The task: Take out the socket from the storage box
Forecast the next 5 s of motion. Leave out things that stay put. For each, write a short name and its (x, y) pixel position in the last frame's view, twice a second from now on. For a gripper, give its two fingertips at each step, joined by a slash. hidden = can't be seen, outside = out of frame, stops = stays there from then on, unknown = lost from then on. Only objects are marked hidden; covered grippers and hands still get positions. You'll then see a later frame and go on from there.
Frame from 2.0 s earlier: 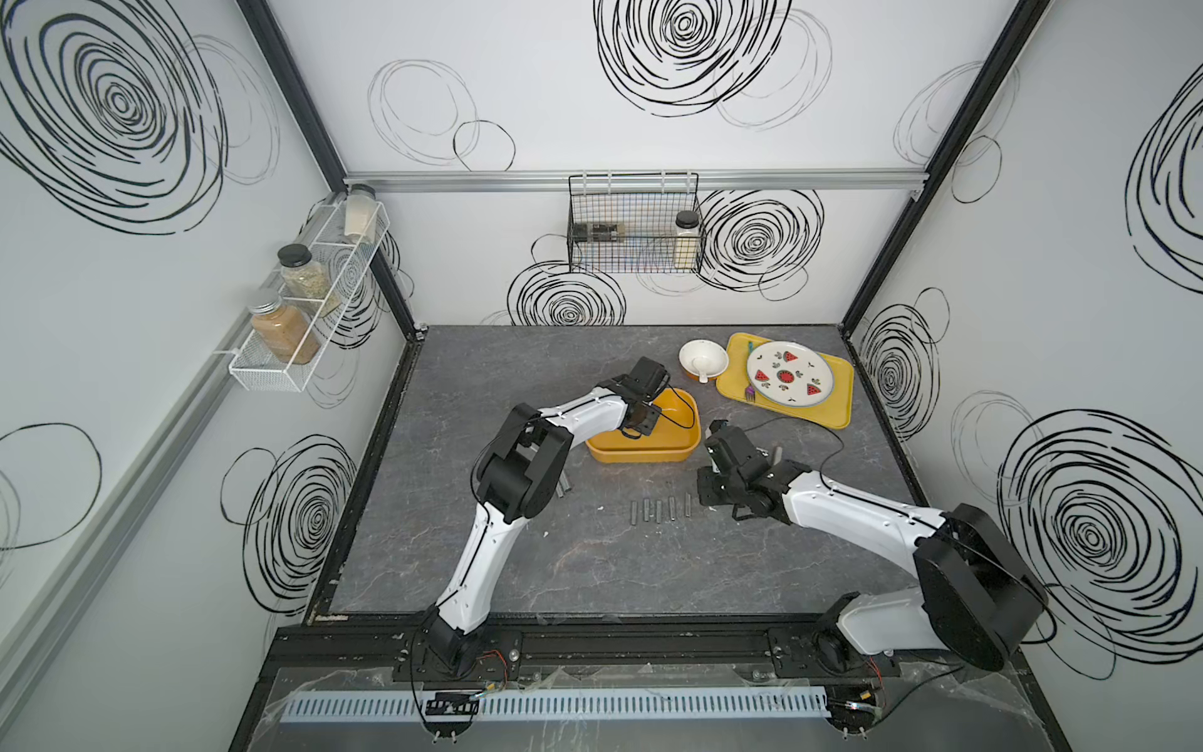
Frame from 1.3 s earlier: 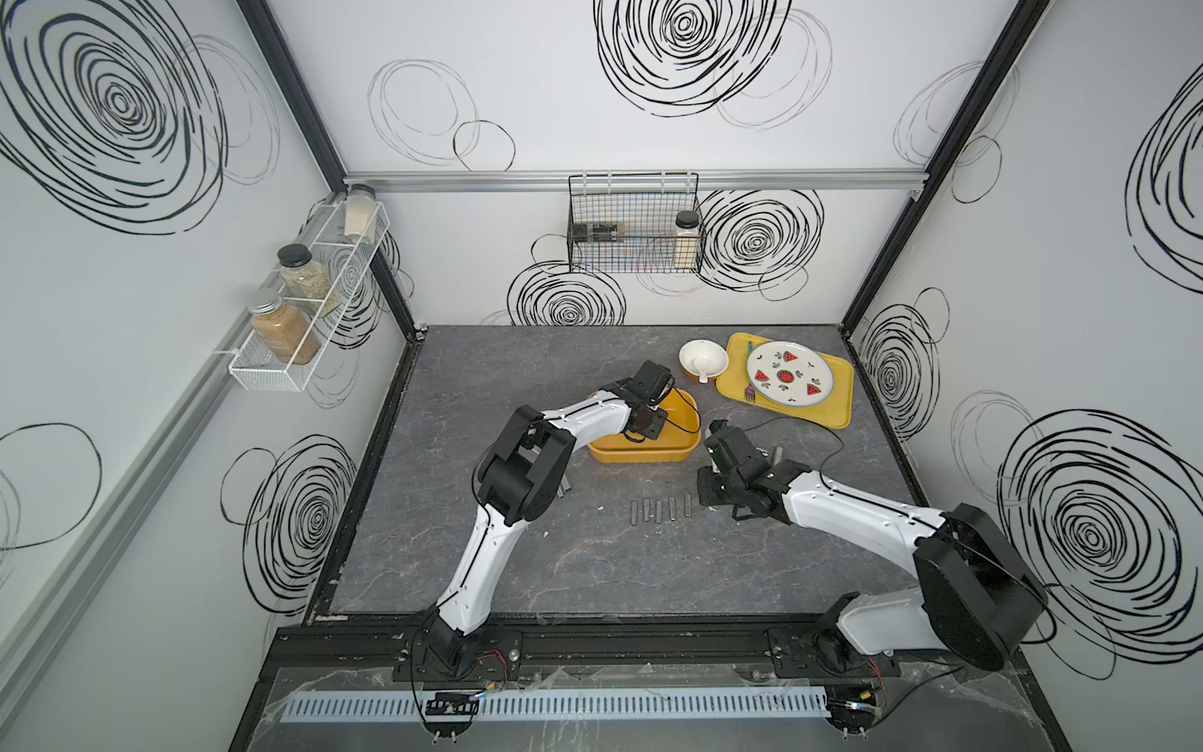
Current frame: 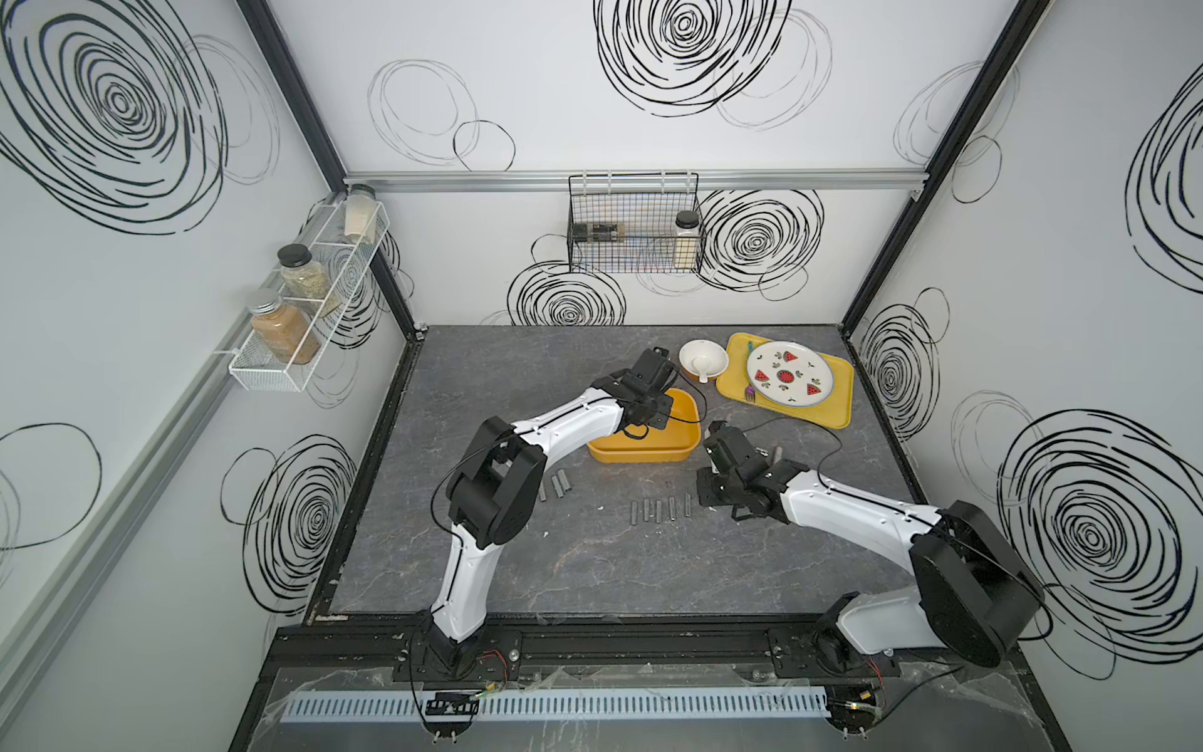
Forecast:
robot's left gripper: (652, 405)/(658, 407) (611, 462)/(618, 463) (604, 514)/(612, 514) (614, 509)/(622, 509) (614, 508)/(626, 508) (613, 491)/(628, 490) (530, 447)/(567, 435) (433, 500)/(474, 460) (435, 488)/(484, 456) (480, 481)/(535, 461) (554, 526)/(612, 542)
robot's right gripper: (699, 484)/(712, 484) (701, 478)/(714, 477) (710, 466)/(724, 466) (713, 464)/(726, 464) (712, 465)/(726, 465) (712, 466)/(726, 465) (722, 427)/(748, 429) (759, 435)/(809, 449) (766, 428)/(816, 442) (758, 423)/(807, 435) (760, 418)/(808, 430)

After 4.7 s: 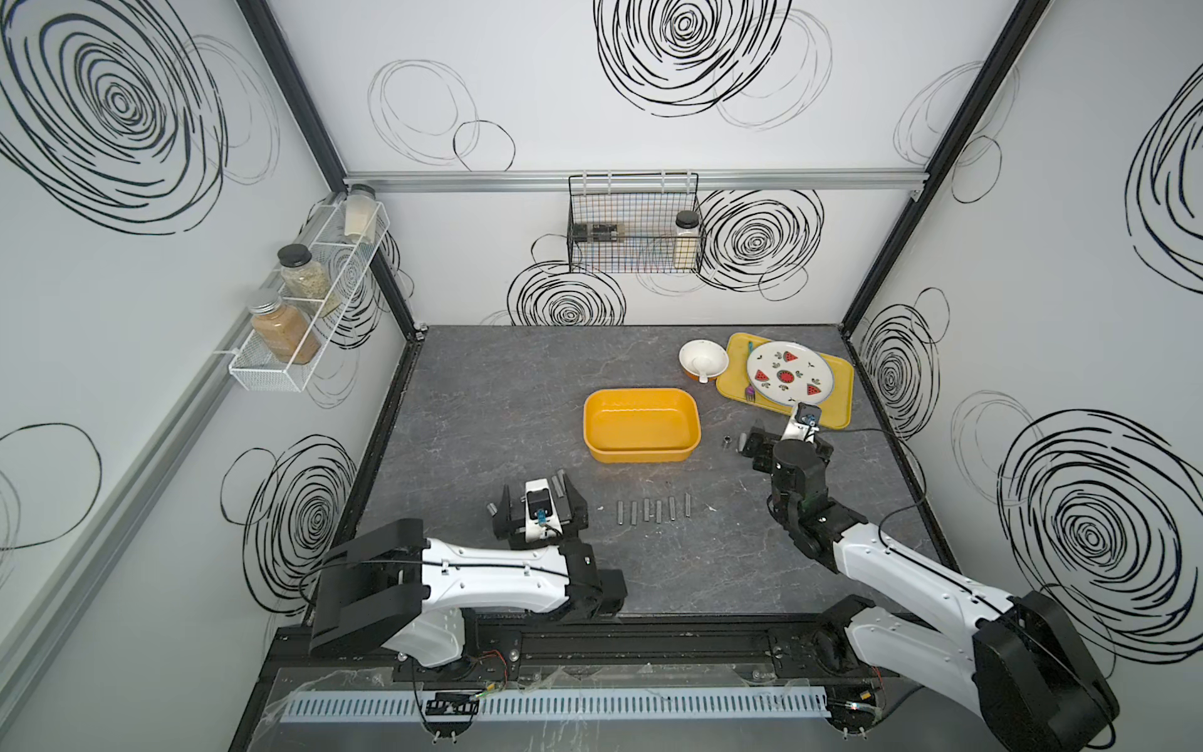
robot's left gripper: (507, 488)/(564, 478) (587, 561)/(641, 592) (602, 576)/(653, 610) (559, 521)/(615, 533) (550, 510)/(604, 517) (530, 508)/(587, 513) (529, 509)/(585, 514) (526, 509)/(583, 514) (524, 508)/(581, 512) (568, 503)/(615, 519) (524, 431)/(572, 431)
robot's right gripper: (758, 421)/(807, 433) (761, 418)/(809, 430) (753, 418)/(800, 428) (739, 409)/(785, 415) (739, 419)/(784, 420) (778, 412)/(819, 414) (780, 437)/(821, 439) (778, 425)/(826, 428) stops

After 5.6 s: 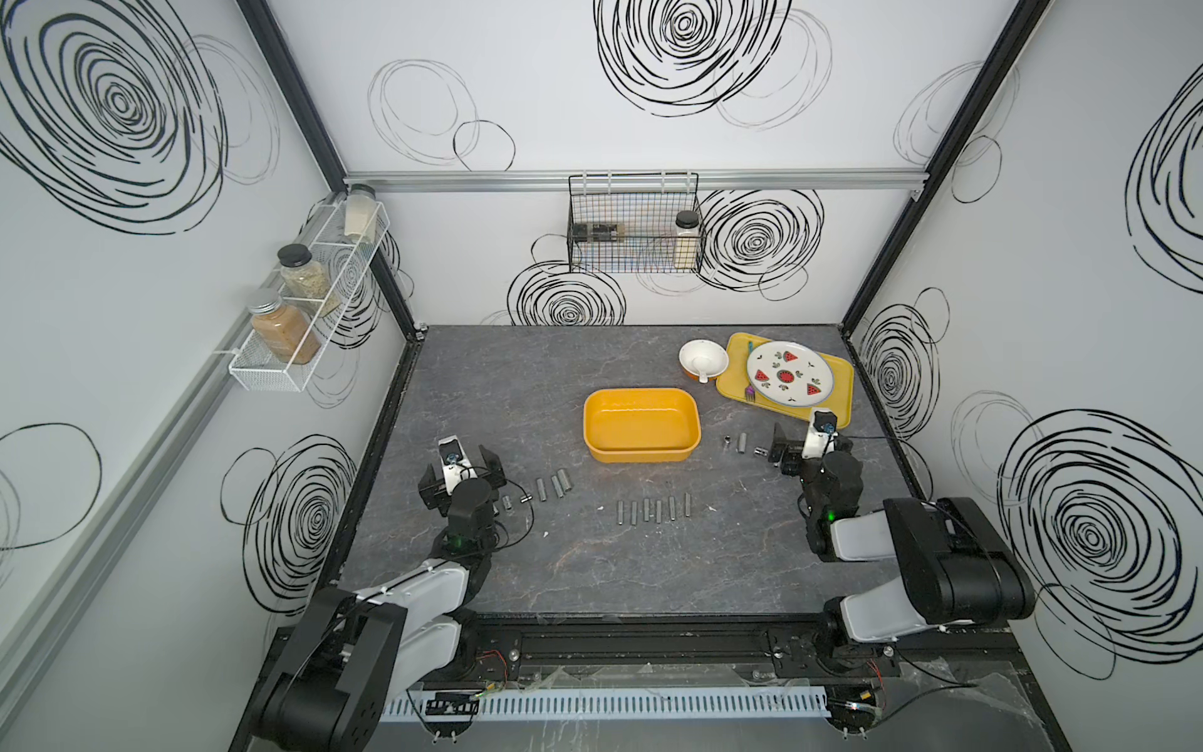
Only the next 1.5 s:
robot's left gripper: (431, 466)/(480, 448) (404, 462)/(450, 437) (411, 450)/(456, 427) (437, 436)/(484, 423)

